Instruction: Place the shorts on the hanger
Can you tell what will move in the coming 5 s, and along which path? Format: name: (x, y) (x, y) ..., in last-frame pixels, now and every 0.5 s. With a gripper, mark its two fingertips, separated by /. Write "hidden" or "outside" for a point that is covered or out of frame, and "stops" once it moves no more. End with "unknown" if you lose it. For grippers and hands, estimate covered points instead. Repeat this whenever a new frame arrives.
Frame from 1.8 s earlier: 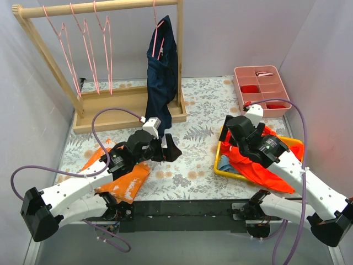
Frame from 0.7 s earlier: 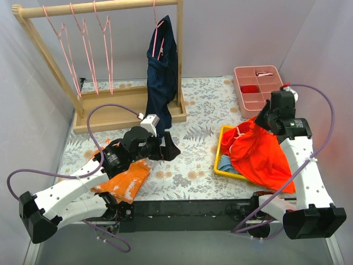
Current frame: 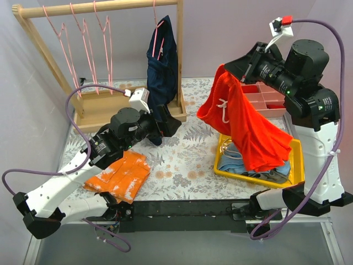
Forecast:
red-orange drawstring shorts: (245, 121) (224, 130) (209, 126) (190, 122) (178, 136) (178, 154) stops
pink wire hanger: (106, 47) (106, 47) (106, 47) (106, 47) (106, 47) (106, 47) (106, 47) (106, 47) (106, 43) (104, 37) (99, 57)
robot's left gripper: (161, 123)/(181, 122) (177, 131)/(189, 127) (183, 131)/(184, 130) (144, 77)/(146, 77) (154, 114)/(156, 114) (144, 113)/(161, 115) (99, 53)/(122, 46) (101, 51)/(116, 46) (110, 65)/(118, 64) (107, 53)/(109, 53) (103, 69)/(105, 68)
robot's right gripper: (226, 64)/(226, 64) (215, 73)/(215, 73) (213, 76)/(213, 76) (222, 78)/(222, 78) (221, 106)/(221, 106) (221, 139)/(221, 139) (215, 138)/(220, 138) (214, 140)/(219, 139) stops

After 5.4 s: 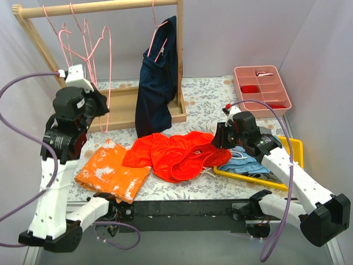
red-orange drawstring shorts: (176, 155) (176, 155) (176, 155) (176, 155) (176, 154) (175, 149) (173, 144) (172, 142) (173, 144) stops
pink wire hanger: (95, 73) (113, 81) (166, 118) (173, 148) (177, 156) (178, 147) (177, 139) (183, 136) (191, 139) (196, 141) (201, 143)
robot's left gripper: (104, 97)/(105, 96) (119, 112)/(120, 112) (159, 141)/(160, 141) (162, 164)/(163, 164) (166, 177)/(167, 177) (173, 171)/(174, 172) (174, 157)/(175, 158) (179, 155)/(180, 155) (183, 161)/(184, 162) (186, 163)/(187, 164) (188, 164)/(189, 164)
robot's right gripper: (212, 142)/(217, 141) (215, 142)/(223, 141) (221, 148)/(229, 147) (221, 146)/(230, 146) (224, 146)/(225, 146) (208, 127)/(208, 127) (191, 114)/(193, 113) (216, 109)/(228, 110) (210, 115)/(220, 119) (213, 121)/(223, 127) (219, 114)/(229, 122)

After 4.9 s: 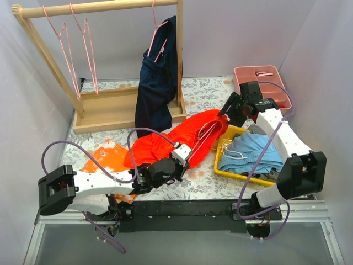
red-orange drawstring shorts: (175, 144) (175, 145) (175, 146) (176, 146) (177, 146) (179, 147) (180, 147) (181, 146) (182, 146) (183, 146) (186, 144)
pink wire hanger: (201, 141) (202, 147) (203, 150) (205, 151) (209, 155) (210, 159) (210, 160) (206, 153) (203, 148) (202, 145) (205, 137)
robot's left gripper: (189, 164)/(190, 165) (193, 164)/(194, 165) (198, 163)/(199, 164) (201, 160)/(202, 161) (195, 156)/(206, 164) (175, 155)/(183, 157) (180, 169)/(189, 173) (176, 169)/(177, 169) (172, 166)/(173, 166) (168, 165)/(169, 165) (191, 149)/(192, 149)
robot's right gripper: (219, 115)/(228, 122) (219, 121)/(221, 123) (218, 126)/(221, 127) (213, 129)/(217, 131) (214, 136)/(214, 136) (216, 139)/(216, 139) (217, 137)/(218, 138) (220, 132)/(221, 133) (227, 124)/(227, 125) (229, 121)/(229, 121) (224, 117)/(224, 117)

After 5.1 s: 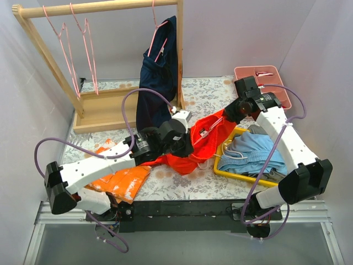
red-orange drawstring shorts: (186, 144) (186, 145) (185, 145) (184, 145) (184, 145) (184, 145) (184, 145) (183, 145) (183, 144) (182, 137) (168, 138)
pink wire hanger: (205, 136) (203, 136) (201, 137) (201, 137) (201, 138) (201, 139) (200, 141) (199, 140) (198, 135) (190, 113) (168, 100)
robot's left gripper: (191, 149)/(193, 150) (175, 150)/(187, 155) (166, 162)/(183, 173) (170, 158)/(186, 171) (176, 148)/(186, 157) (182, 151)/(188, 157) (182, 152)/(190, 159) (183, 157)/(185, 158) (182, 153)/(184, 155) (173, 140)/(175, 141) (147, 128)/(150, 130)
robot's right gripper: (224, 116)/(224, 117) (222, 117)/(222, 117) (220, 118)/(220, 118) (219, 118)/(219, 118) (219, 118)/(219, 118) (217, 119)/(218, 119) (217, 122)/(217, 122) (215, 121)/(215, 121) (210, 115)/(221, 127) (209, 92)/(224, 100) (213, 76)/(229, 78)

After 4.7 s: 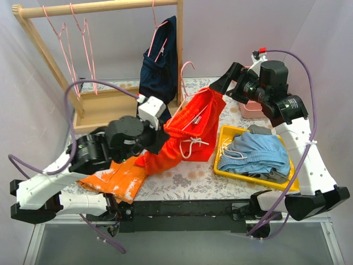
red-orange drawstring shorts: (182, 134) (161, 140) (132, 134) (111, 127) (89, 122) (76, 119) (67, 117) (71, 117) (96, 120) (111, 118) (118, 119)
pink wire hanger: (187, 104) (160, 99) (122, 86) (81, 81) (49, 79) (32, 78) (24, 76) (36, 74) (80, 72) (97, 69) (108, 68)
robot's left gripper: (167, 133)/(169, 134) (138, 132)/(140, 133) (103, 128)/(105, 129) (71, 132)/(72, 134) (48, 132)/(49, 134) (30, 132)/(31, 133) (23, 130)/(24, 132) (30, 125)/(32, 126) (78, 115)/(81, 116) (92, 110)/(96, 111) (105, 107)/(109, 108)
robot's right gripper: (211, 86)/(226, 92) (210, 75)/(226, 77) (188, 86)/(204, 85) (158, 105)/(173, 99) (157, 110)/(172, 103) (155, 104)/(170, 98) (148, 111)/(164, 105) (140, 122)/(155, 116) (143, 121)/(156, 119) (157, 118)/(159, 118) (160, 117)/(161, 117)

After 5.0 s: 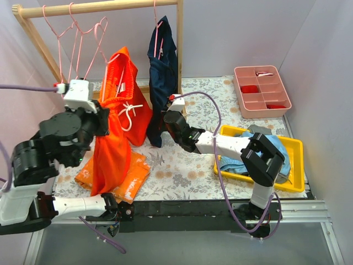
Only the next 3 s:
red-orange drawstring shorts: (119, 119) (125, 116) (131, 109) (130, 87) (133, 86) (135, 87) (136, 88)
pink wire hanger: (109, 68) (120, 65) (127, 57) (122, 37) (129, 36) (131, 38) (133, 40)
robot's left gripper: (105, 107)/(109, 108) (128, 101)/(131, 102) (118, 81)/(121, 81) (113, 59)/(117, 59) (122, 59)/(125, 59) (119, 62)/(132, 63) (119, 53)/(146, 52)
robot's right gripper: (160, 117)/(161, 117) (161, 118)/(162, 118) (161, 121)/(162, 121) (159, 121)/(160, 121) (160, 121)/(161, 121) (156, 121)/(165, 120) (158, 119)/(175, 117)

